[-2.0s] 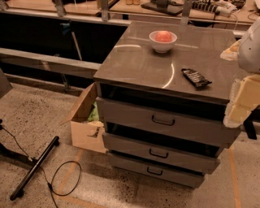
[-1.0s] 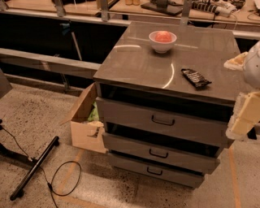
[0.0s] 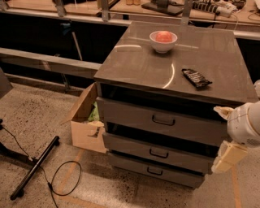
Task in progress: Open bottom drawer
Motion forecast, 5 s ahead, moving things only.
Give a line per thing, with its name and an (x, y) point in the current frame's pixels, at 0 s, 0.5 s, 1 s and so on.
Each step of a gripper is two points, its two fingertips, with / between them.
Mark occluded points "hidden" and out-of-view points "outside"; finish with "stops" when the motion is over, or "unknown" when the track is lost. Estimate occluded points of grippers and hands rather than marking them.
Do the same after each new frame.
robot gripper: (214, 108)/(214, 170) (214, 129)/(216, 186) (214, 138)/(216, 195) (214, 162)/(213, 206) (211, 183)/(207, 206) (204, 192)/(199, 206) (196, 201)/(190, 206) (187, 196)/(180, 206) (178, 190)/(171, 206) (172, 187)/(165, 206) (166, 183)/(158, 206)

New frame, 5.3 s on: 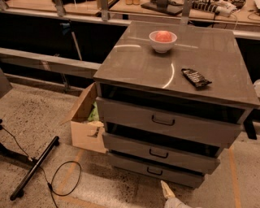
robot gripper: (162, 181)/(154, 206) (167, 176)/(159, 206) (173, 171)/(165, 206) (175, 169)/(167, 203) (177, 167)/(169, 200) (177, 167)/(169, 197) (176, 167)/(169, 191) (176, 168)/(170, 189) (176, 170)/(172, 185) (176, 172)/(173, 181) (175, 176)/(173, 184)

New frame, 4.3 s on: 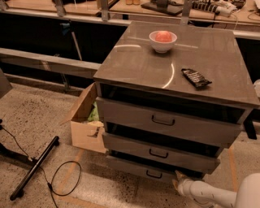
grey drawer with black handle: (155, 171) (154, 173) (154, 175) stops
robot gripper: (176, 171)/(173, 180) (175, 175)/(173, 183) (175, 179)/(173, 186) (174, 180)/(172, 192) (173, 177)/(170, 201) (171, 179)/(168, 206) (170, 180)/(166, 200) (171, 178)/(167, 192) (172, 178)/(171, 181) (173, 175)/(173, 177) (174, 174)/(173, 176)

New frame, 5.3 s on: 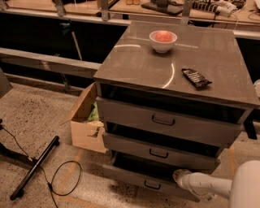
grey drawer with black handle: (153, 177) (153, 177) (153, 177) (153, 179) (152, 180) (151, 183) (149, 186) (149, 189) (148, 190) stops
robot gripper: (173, 173)/(173, 176) (173, 175)/(173, 177) (173, 178)/(173, 180) (174, 181)/(173, 183) (175, 186)/(175, 188) (172, 195)/(171, 198) (170, 203)/(169, 205) (170, 206)/(169, 206) (175, 206)/(174, 206) (180, 206)/(180, 206) (191, 204)/(191, 206)

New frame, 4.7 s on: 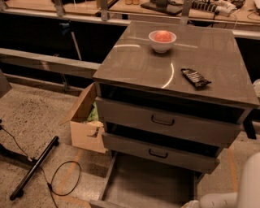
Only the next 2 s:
robot gripper: (181, 206)/(181, 206) (196, 203)/(196, 205) (201, 200)/(201, 203) (202, 198)/(201, 204) (205, 189)/(201, 206)

